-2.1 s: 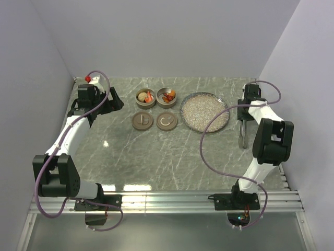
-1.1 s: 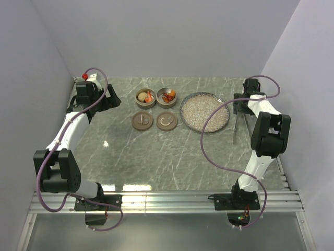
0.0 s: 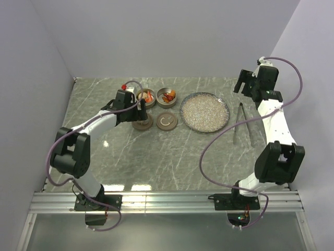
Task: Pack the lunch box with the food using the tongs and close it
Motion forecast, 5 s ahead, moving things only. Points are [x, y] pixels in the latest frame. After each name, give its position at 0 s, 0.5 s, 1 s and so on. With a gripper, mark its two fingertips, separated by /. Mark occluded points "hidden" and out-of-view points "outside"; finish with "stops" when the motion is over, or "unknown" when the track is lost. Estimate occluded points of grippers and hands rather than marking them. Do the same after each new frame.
brown lid with raised handle: [142, 121] [142, 121] [142, 121] [142, 121] [142, 122] [144, 89] [145, 97] [145, 96] stops
robot's left gripper: [132, 118]/[147, 117] [139, 116]/[150, 114] [140, 116]/[144, 116] [141, 118]/[144, 118] [141, 119]/[141, 119] [142, 86]/[143, 86] [145, 97]/[145, 96] [144, 94]/[144, 94] [144, 93]/[145, 93] [143, 93]/[146, 93] [140, 91]/[147, 91]
robot's right gripper: [236, 87]/[251, 91] [236, 86]/[250, 89] [235, 86]/[249, 89] [234, 88]/[247, 92] [233, 89]/[247, 93] [234, 91]/[247, 94] [235, 90]/[248, 94] [235, 91]/[248, 95] [235, 89]/[248, 93] [232, 87]/[246, 91] [223, 86]/[237, 89]

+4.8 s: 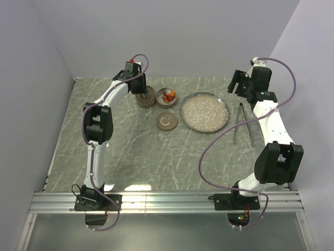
brown lid with flat handle: [167, 121] [167, 121] [167, 121] [167, 122] [165, 123] [167, 117] [171, 106] [172, 97] [170, 96] [166, 94] [165, 92]
robot's left gripper: [141, 93]/[148, 92] [128, 82]/[144, 79] [120, 90]/[137, 87] [120, 93]/[137, 90] [118, 92]/[134, 89] [118, 94]/[135, 90] [117, 96]/[133, 92] [113, 95]/[129, 91] [111, 95]/[127, 91] stops
robot's right gripper: [229, 87]/[243, 90] [195, 91]/[208, 91] [174, 119]/[183, 118] [171, 125]/[178, 125] [174, 121]/[174, 121] [176, 122]/[176, 122] [182, 104]/[182, 104] [181, 92]/[181, 92] [181, 95]/[181, 95] [175, 93]/[175, 93] [175, 92]/[175, 92]

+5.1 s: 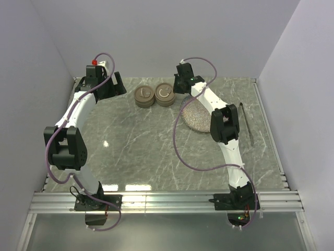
brown lid with flat handle: [165, 92] [166, 92] [168, 90] [168, 93] [169, 94] [169, 94] [172, 97] stops
robot's left gripper: [110, 96]/[126, 91] [110, 96]/[126, 91] [111, 96]/[127, 91] [111, 96]/[127, 91] [111, 96]/[127, 91] [113, 95]/[129, 91] [118, 95]/[134, 92] [119, 95]/[135, 92] [149, 94]/[164, 95] [162, 93]/[175, 95] [164, 94]/[177, 95]
robot's right gripper: [175, 92]/[175, 92] [177, 92]/[177, 92] [178, 89]/[178, 89] [177, 92]/[177, 92] [177, 92]/[177, 92] [175, 89]/[175, 89] [173, 78]/[173, 78] [182, 83]/[189, 85] [180, 92]/[188, 93] [200, 85]/[209, 87] [206, 84]/[214, 87]

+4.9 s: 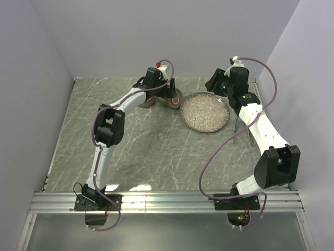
brown lid with flat handle: [174, 98] [174, 98] [175, 96] [168, 87] [168, 83] [170, 83] [170, 84] stops
robot's left gripper: [164, 94]/[176, 95] [168, 95]/[174, 95] [170, 92]/[173, 92] [160, 84]/[163, 82] [162, 82]/[164, 80] [163, 84]/[165, 82] [163, 85]/[165, 83] [164, 83]/[166, 81] [165, 83]/[166, 81] [166, 83]/[167, 80] [165, 85]/[167, 82]
robot's right gripper: [206, 84]/[214, 87] [205, 84]/[213, 87] [205, 85]/[213, 87] [185, 93]/[193, 91] [182, 94]/[190, 92] [181, 84]/[187, 85] [180, 80]/[184, 81] [181, 85]/[184, 85] [179, 88]/[182, 88] [179, 88]/[180, 88] [181, 86]/[182, 86]

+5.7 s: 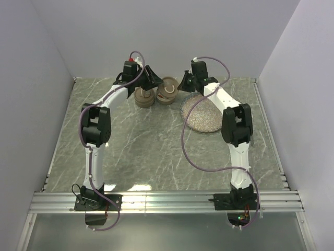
robot's left gripper: [158, 86]/[163, 82] [151, 93]/[157, 88] [150, 92]/[156, 88] [148, 86]/[155, 83] [147, 83]/[154, 80] [147, 85]/[154, 81] [147, 86]/[154, 82] [148, 86]/[154, 83] [146, 84]/[153, 80] [119, 73]/[132, 66] [78, 77]/[94, 67]
robot's right gripper: [178, 89]/[178, 89] [176, 89]/[176, 89] [176, 91]/[176, 91] [176, 91]/[176, 91] [174, 91]/[174, 91] [175, 90]/[175, 90] [175, 88]/[175, 89] [172, 87]/[177, 89] [170, 83]/[178, 86] [184, 59]/[196, 62] [221, 83]/[236, 86]

